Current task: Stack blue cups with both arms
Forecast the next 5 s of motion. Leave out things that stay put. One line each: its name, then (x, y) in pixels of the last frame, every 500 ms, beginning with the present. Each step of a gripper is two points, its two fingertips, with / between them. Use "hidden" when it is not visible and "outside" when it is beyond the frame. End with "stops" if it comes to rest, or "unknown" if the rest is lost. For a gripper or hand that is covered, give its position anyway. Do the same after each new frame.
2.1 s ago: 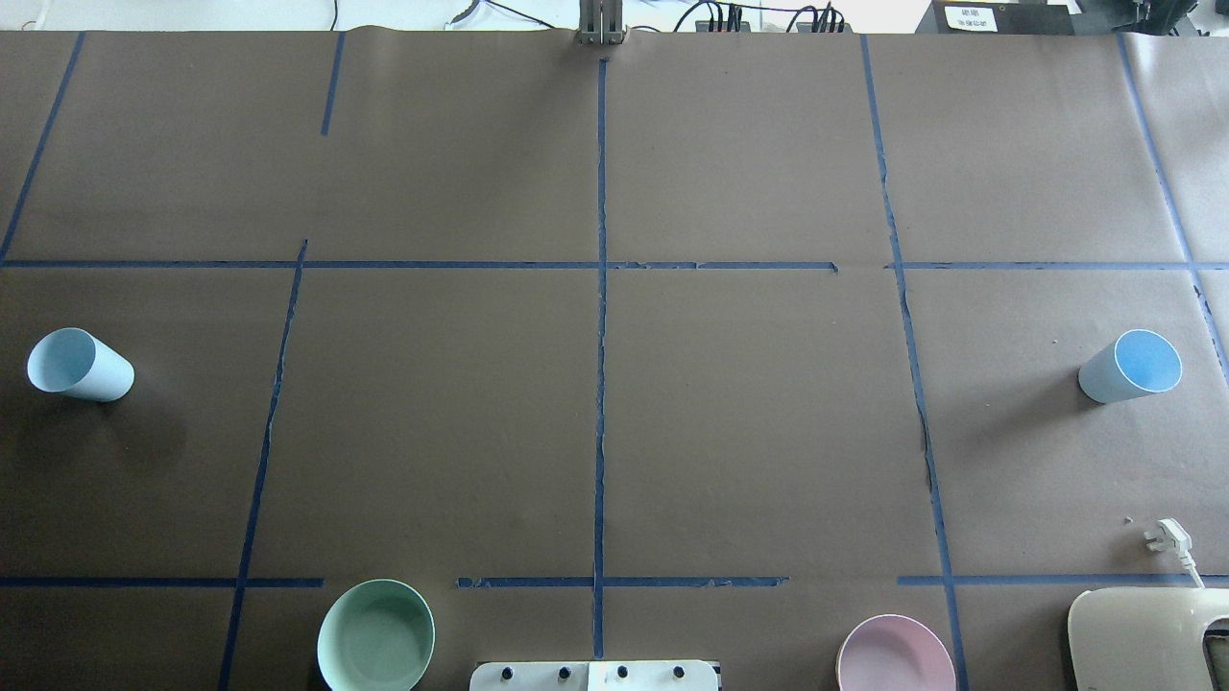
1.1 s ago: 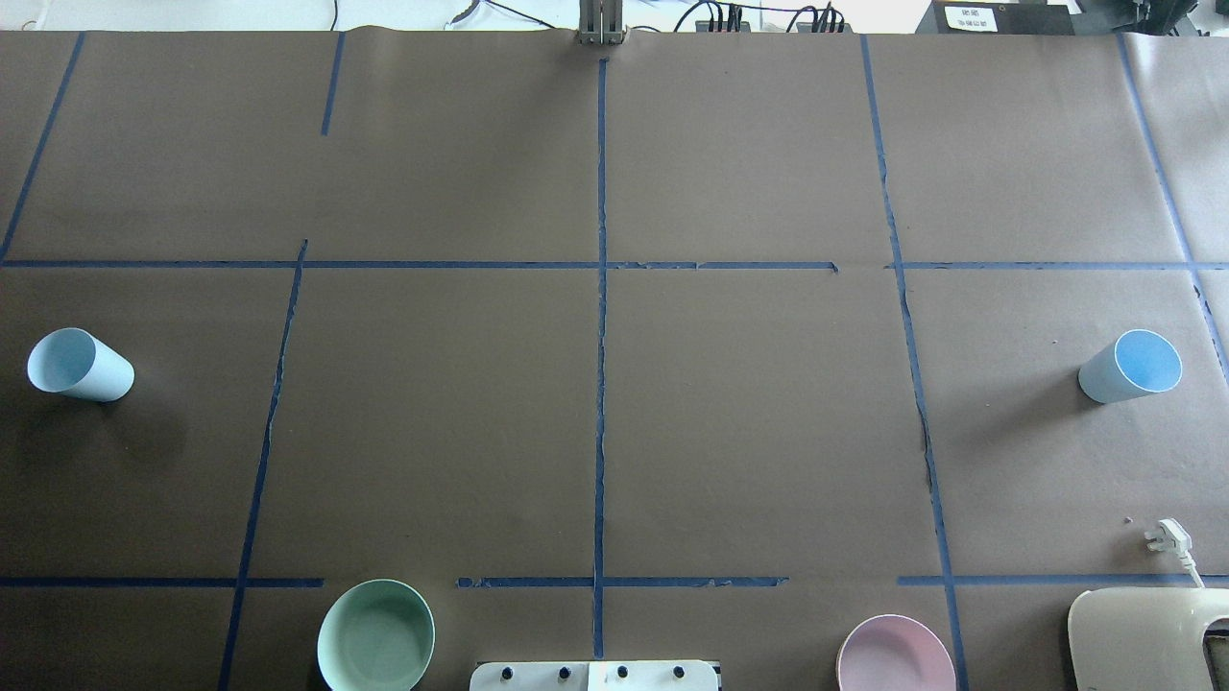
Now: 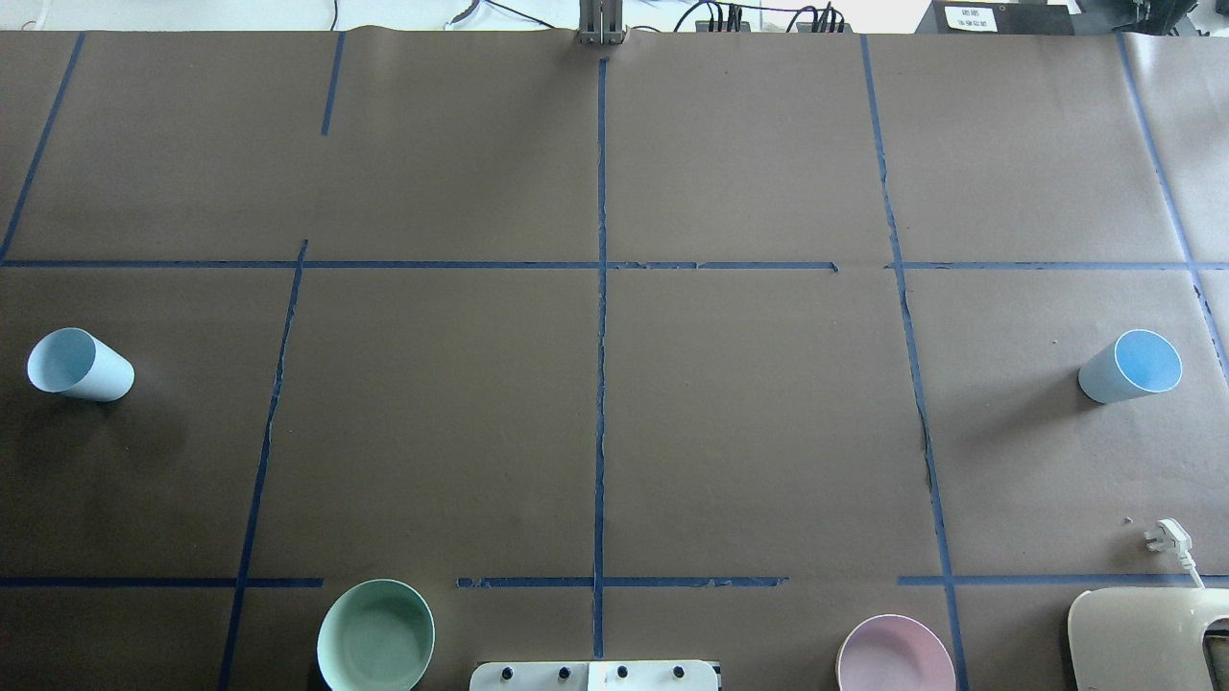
pale blue cup: (79, 365) (79, 365) (79, 365) (75, 367) (93, 363) (299, 292) (499, 310) (584, 332) (593, 344) stops
robot's left gripper: outside outside/(40, 336) outside/(62, 361) (34, 369)/(62, 371) (99, 353)/(101, 353) (270, 300)/(273, 299) (493, 324)/(496, 324) (566, 344)/(568, 344) (556, 357)/(586, 352) (418, 311)/(492, 307) (118, 246)/(191, 267)

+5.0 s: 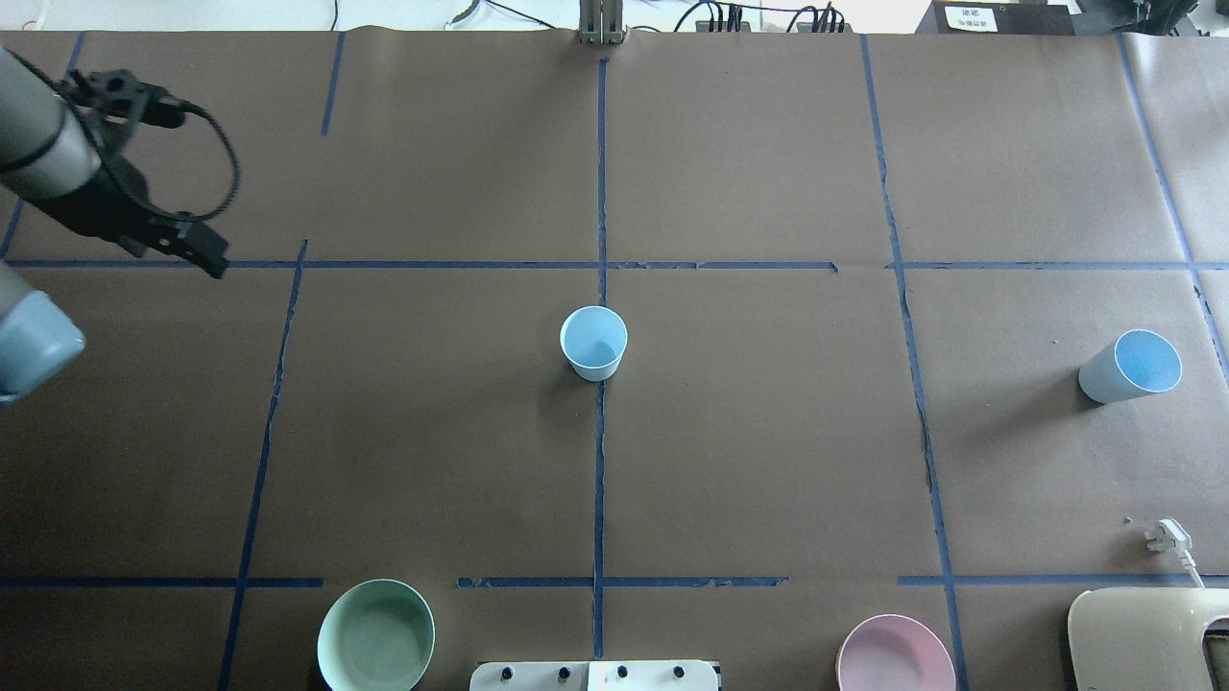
blue cup: (1131, 367) (1131, 367) (1131, 367) (1131, 367) (1121, 361) (1096, 347) (1071, 333) (923, 306) (746, 300) (601, 318) (589, 332)
robot's left gripper: (137, 249)/(210, 269) outside outside stops
robot's right gripper: outside outside (1220, 299)/outside (1175, 329)/outside (1144, 355)/(1210, 348) (1142, 370)/(1190, 366) (1127, 349)/(1132, 348) (956, 298)/(959, 299) (709, 308)/(712, 309) (614, 320)/(617, 322) (604, 338)/(637, 351)

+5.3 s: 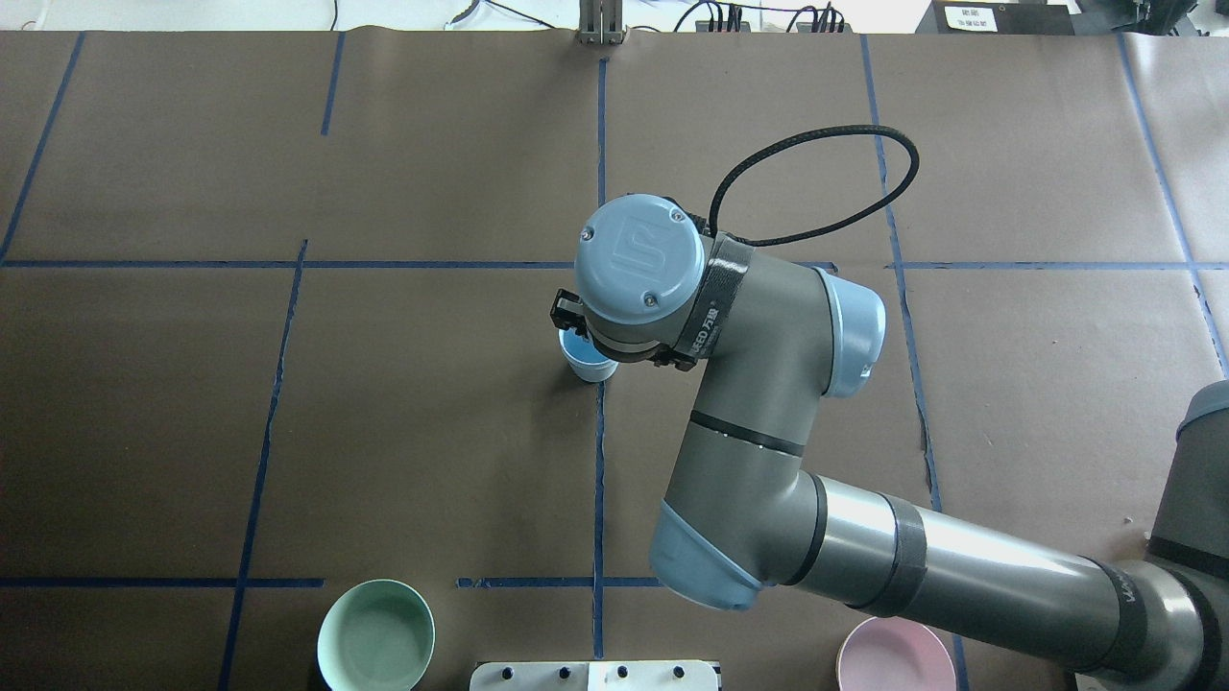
robot's right gripper: (596, 332)/(655, 353) (704, 269)/(782, 282) (976, 229)/(1053, 220) outside outside outside stops

